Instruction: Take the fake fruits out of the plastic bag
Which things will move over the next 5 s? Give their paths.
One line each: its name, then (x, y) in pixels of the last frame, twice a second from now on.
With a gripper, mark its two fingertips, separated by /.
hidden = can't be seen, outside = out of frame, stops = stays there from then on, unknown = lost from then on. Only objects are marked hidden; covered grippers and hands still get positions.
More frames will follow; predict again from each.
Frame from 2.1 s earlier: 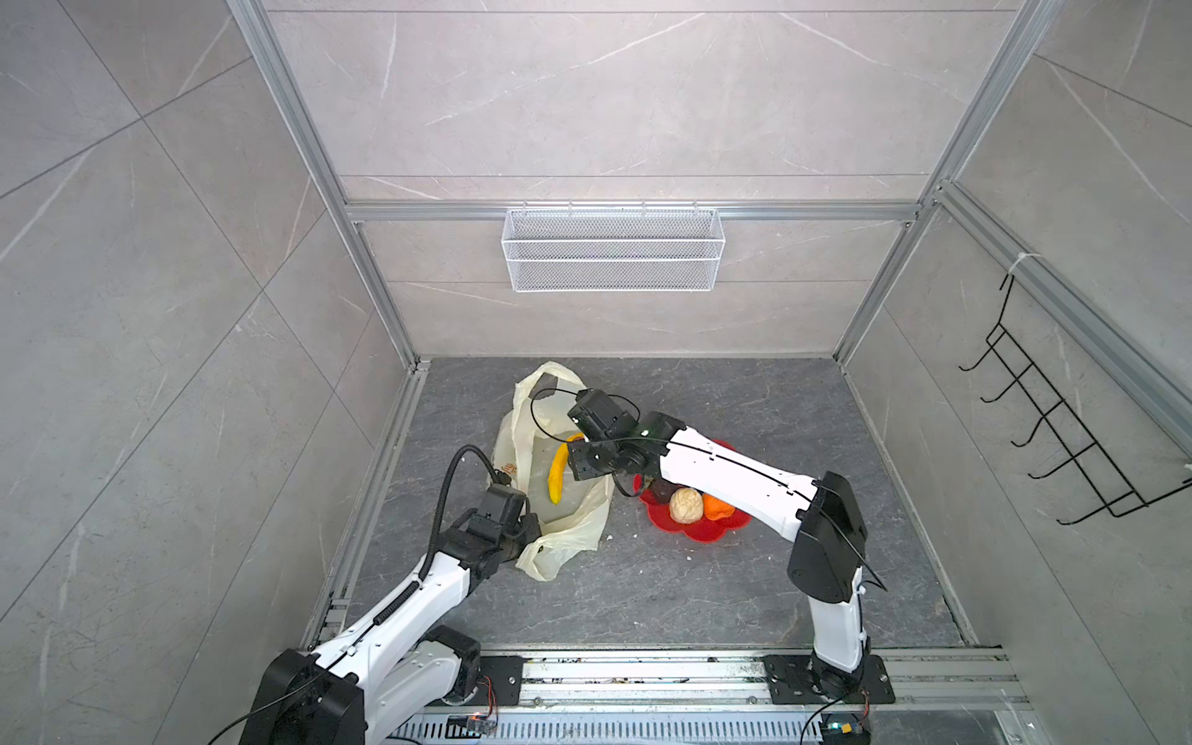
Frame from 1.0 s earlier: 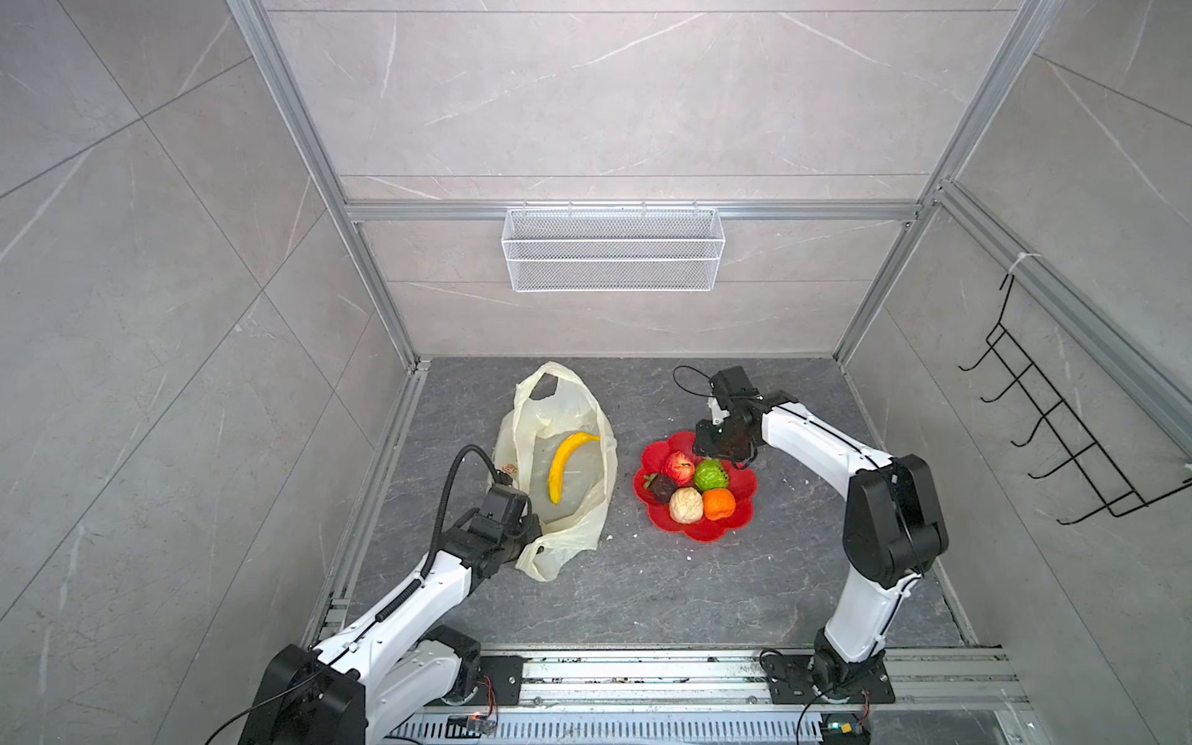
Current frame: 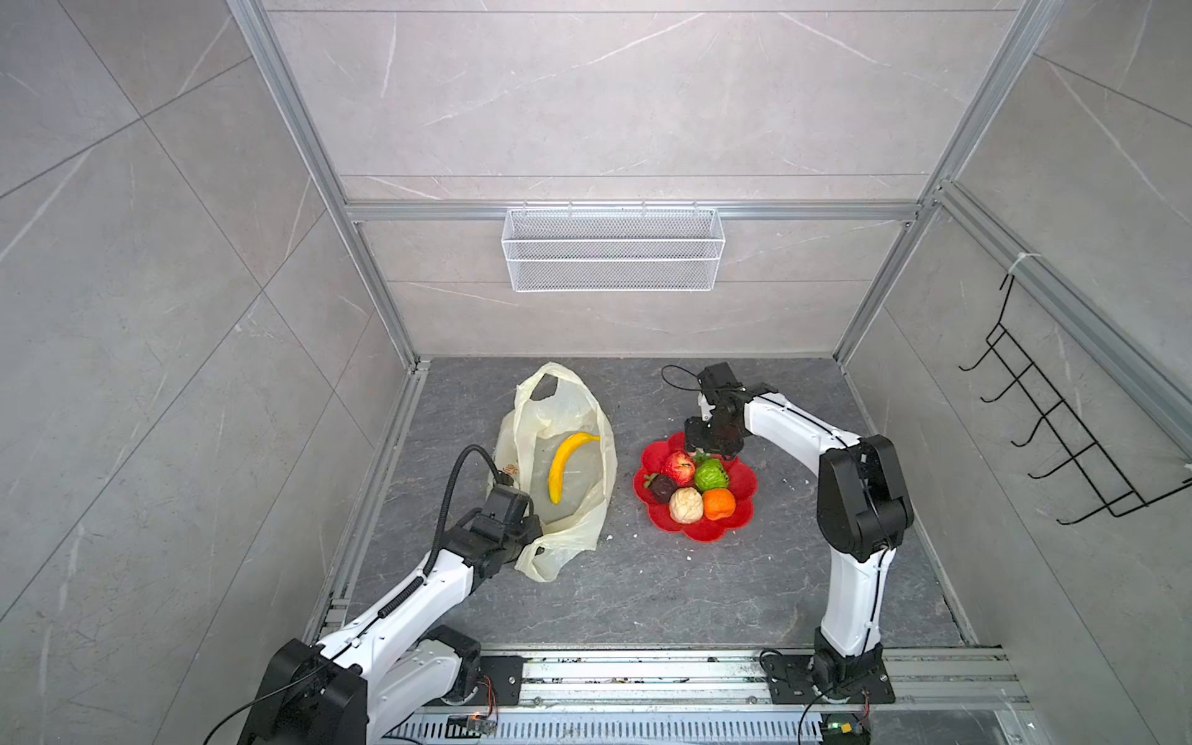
pale yellow plastic bag: (555, 471) (555, 471) (552, 478) (548, 495) (548, 499) (548, 500) (545, 505) (541, 508) (540, 509) (542, 507) (544, 497)
left gripper: (534, 523)/(540, 531) (534, 523)/(540, 531) (526, 531)/(532, 538) (511, 549)/(518, 556) (513, 553)/(520, 560) (514, 556)/(521, 564) (509, 560)/(517, 567) (502, 564)/(510, 571) (501, 565)/(508, 573) (507, 561)/(515, 568) (517, 551)/(524, 559)
right gripper: (687, 451)/(710, 449) (687, 449)/(710, 447) (647, 465)/(660, 457) (554, 505)/(549, 486) (531, 516)/(526, 495) (530, 516)/(524, 497) (535, 519)/(529, 500) (538, 521)/(532, 502) (535, 518)/(529, 500) (538, 519)/(532, 500) (550, 517)/(545, 498)

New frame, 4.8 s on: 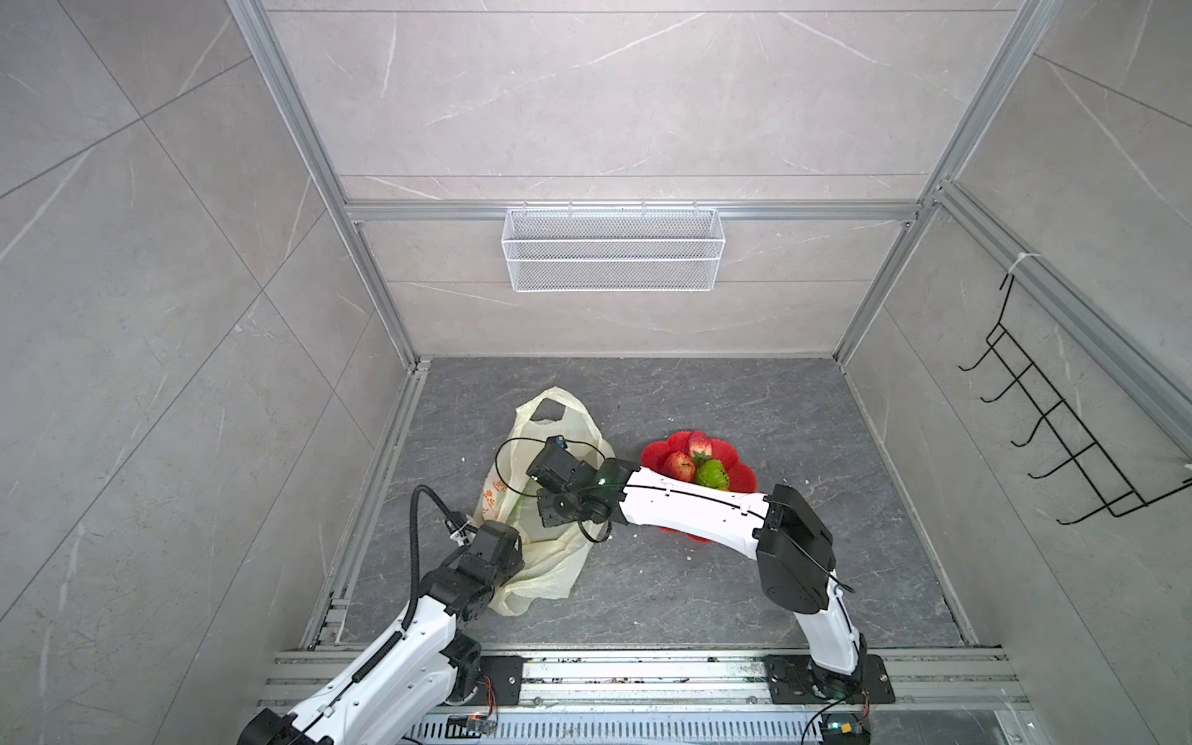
pale yellow plastic bag: (544, 501) (544, 492) (546, 484) (547, 481) (548, 479) (548, 479) (548, 479) (548, 479) (548, 479) (548, 469) (549, 464)
yellow banana: hidden (548, 479) (574, 454) (626, 452) (678, 449) stops
green grape bunch: hidden hidden hidden hidden (516, 486) (516, 486) (516, 486) (516, 486) (516, 486) (516, 460) (516, 465)
left gripper: (514, 555)/(521, 562) (521, 546)/(529, 553) (520, 533)/(525, 540) (519, 532)/(524, 539) (518, 531)/(523, 538) (518, 531)/(523, 538) (518, 531)/(523, 538) (518, 531)/(523, 538) (518, 531)/(523, 538) (521, 510)/(527, 518) (519, 493)/(525, 501)
right gripper: (546, 523)/(540, 503) (557, 507)/(553, 490) (596, 490)/(594, 475) (623, 490)/(625, 475) (650, 490)/(656, 475) (648, 488)/(659, 477) (648, 488)/(661, 477) (646, 490)/(667, 481) (646, 490)/(667, 481) (646, 484)/(658, 471) (577, 506)/(571, 486)

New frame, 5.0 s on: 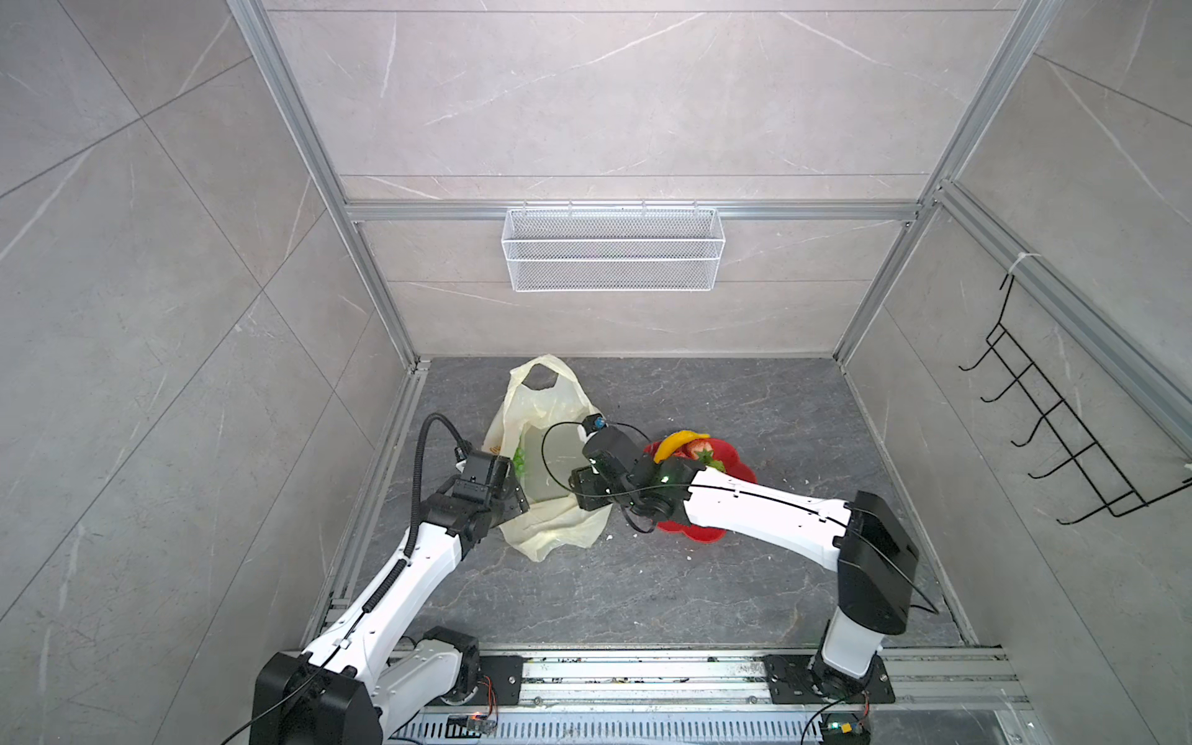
pale yellow plastic bag: (549, 464) (547, 461) (546, 460) (549, 473) (552, 487) (556, 499) (562, 500) stops
green grape bunch: (516, 464) (513, 475) (514, 470) (531, 474) (550, 480) (567, 484) (574, 485) (575, 484) (570, 487) stops
left gripper: (520, 497)/(525, 505) (517, 455)/(523, 462) (514, 444)/(520, 451) (512, 468)/(517, 476) (509, 495)/(514, 502) (508, 518)/(514, 526) (521, 521)/(526, 529) stops
right gripper: (577, 505)/(572, 484) (574, 521)/(569, 506) (582, 527)/(577, 514) (584, 533)/(579, 521) (586, 540)/(580, 528) (588, 546)/(582, 535) (595, 548)/(589, 536) (588, 528)/(582, 511) (573, 520)/(567, 501) stops

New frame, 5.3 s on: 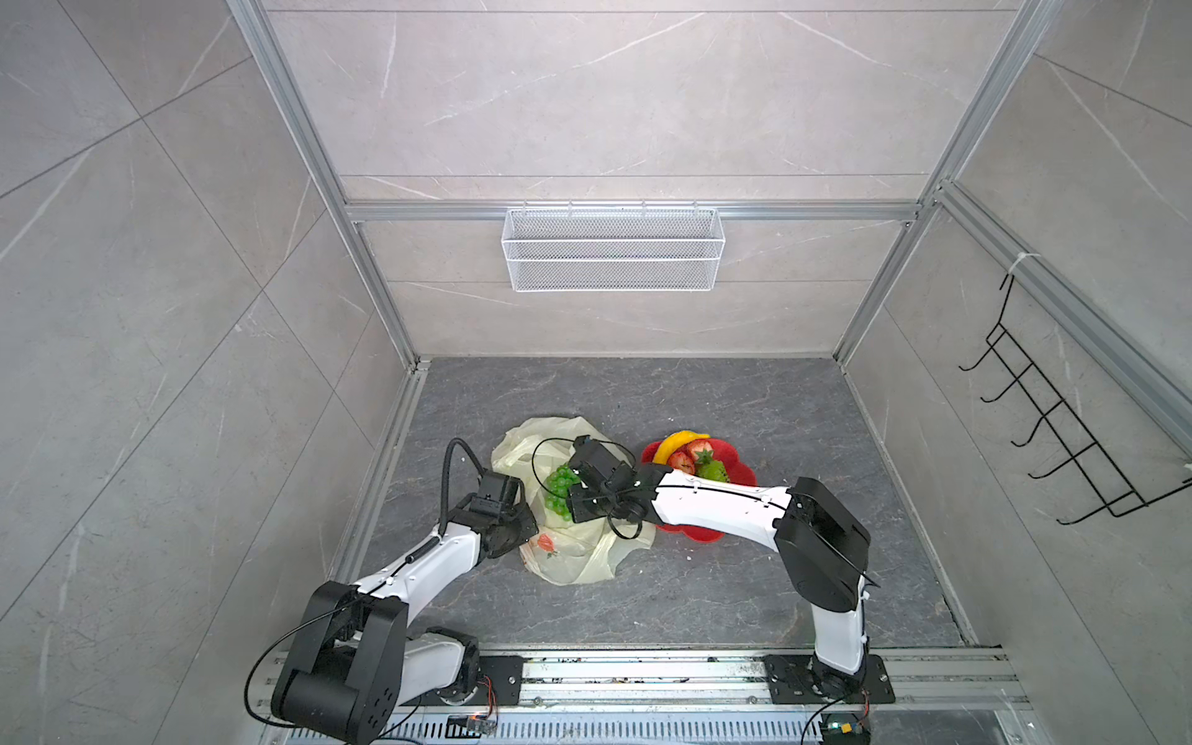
green grape bunch: (563, 490) (563, 491) (563, 492) (563, 494) (563, 497) (563, 497) (564, 494) (566, 490) (579, 496) (590, 493) (628, 468)
right gripper: (574, 518)/(568, 495) (572, 515)/(568, 495) (571, 512)/(568, 494) (570, 511)/(568, 495) (566, 514)/(565, 501) (566, 514)/(566, 504) (570, 512)/(570, 502) (574, 508)/(574, 499) (584, 498)/(583, 489) (596, 485)/(594, 476) (634, 456)/(632, 447)

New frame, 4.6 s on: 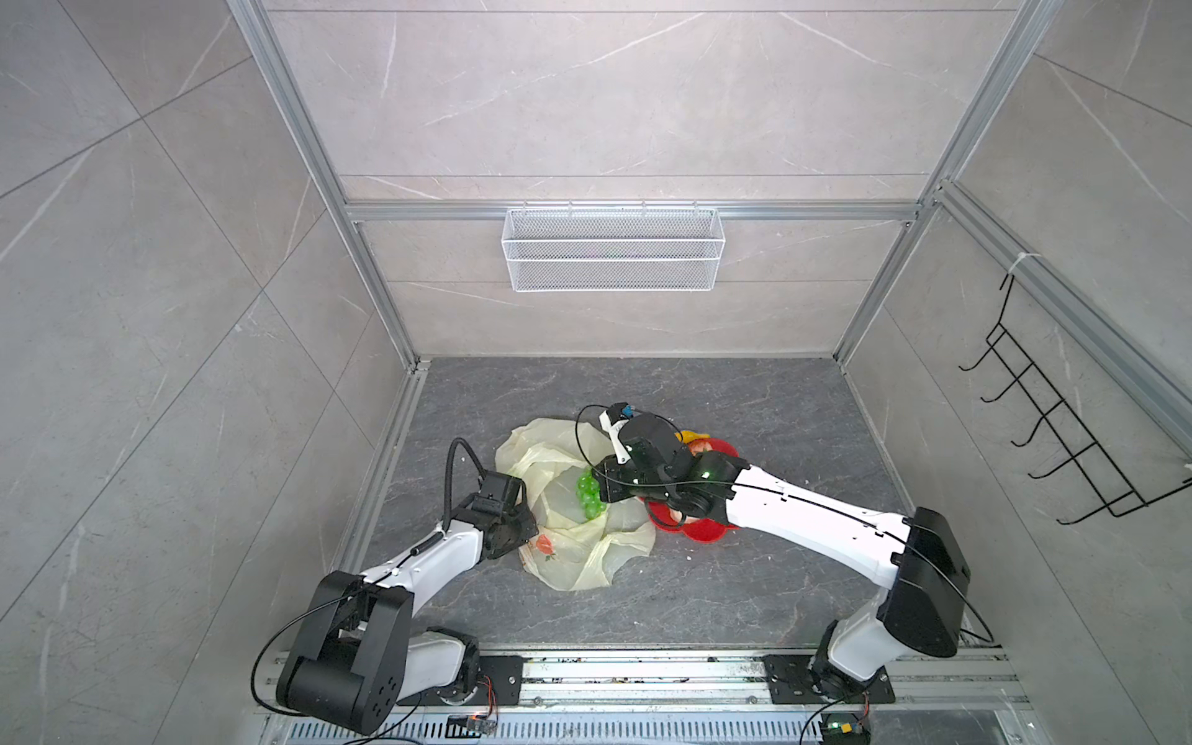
green grape bunch: (592, 492) (637, 462) (677, 456) (715, 456) (732, 465) (736, 481) (722, 495) (712, 508) (711, 516) stops
right gripper: (598, 482)/(596, 473) (643, 450)/(641, 440) (686, 446)/(685, 437) (728, 449)/(728, 440) (744, 461)/(744, 452) (743, 479)/(743, 469) (723, 496)/(723, 487) (708, 513)/(708, 503) (707, 521)/(707, 512) stops

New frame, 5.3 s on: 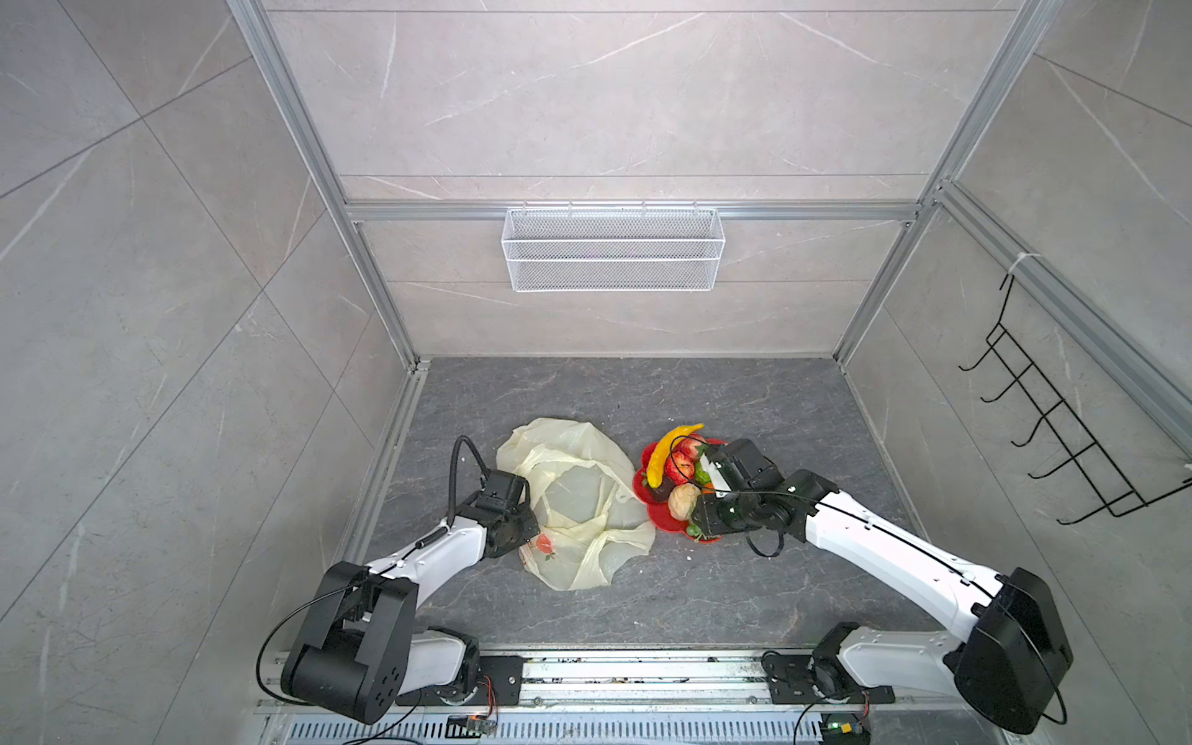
pale yellow plastic bag: (574, 503) (574, 503) (574, 503) (574, 503) (574, 503) (574, 503) (574, 503) (574, 503) (574, 503) (575, 453) (609, 395)
left gripper: (529, 523)/(534, 531) (529, 523)/(534, 531) (529, 523)/(534, 531) (529, 523)/(534, 531) (529, 523)/(534, 531) (529, 523)/(534, 531) (529, 523)/(534, 531) (529, 523)/(534, 531) (531, 522)/(536, 529) (538, 427)/(544, 434) (581, 365)/(585, 373)
right gripper: (697, 521)/(697, 508) (730, 503)/(730, 488) (764, 507)/(766, 494) (760, 503)/(762, 490) (758, 501)/(760, 488) (758, 503)/(760, 490) (743, 484)/(744, 470) (735, 482)/(737, 467) (741, 481)/(743, 466) (738, 471)/(738, 454) (745, 486)/(747, 466)

